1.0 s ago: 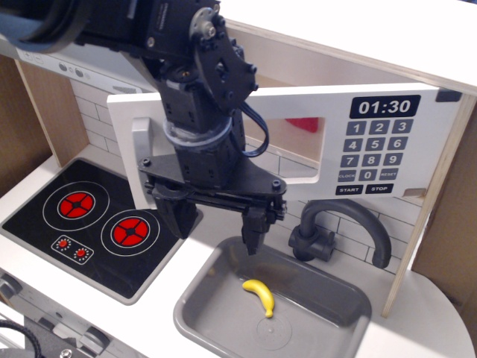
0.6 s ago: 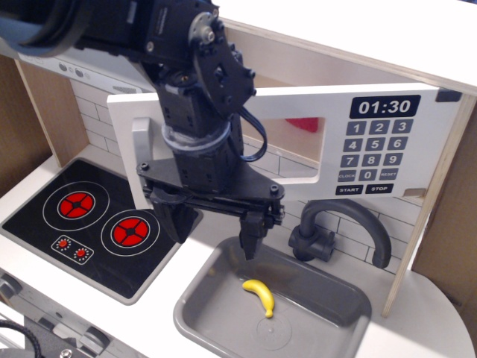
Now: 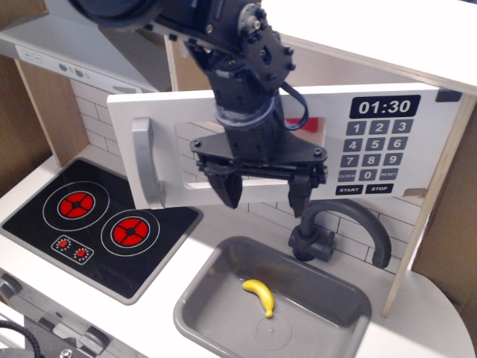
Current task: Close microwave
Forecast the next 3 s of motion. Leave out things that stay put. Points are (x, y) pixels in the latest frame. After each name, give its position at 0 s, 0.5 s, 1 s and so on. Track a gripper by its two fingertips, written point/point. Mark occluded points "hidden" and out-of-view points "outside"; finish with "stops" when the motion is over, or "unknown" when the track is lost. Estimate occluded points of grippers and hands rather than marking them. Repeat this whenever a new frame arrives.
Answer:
white microwave door: (282, 148) (286, 134) (295, 117) (299, 113) (306, 104) stops
black robot gripper: (234, 208)/(298, 217) (235, 182)/(294, 196) (240, 150)/(293, 164) (244, 143)/(297, 157) (247, 132)/(300, 144) (231, 140)/(285, 152) (191, 173)/(250, 183)

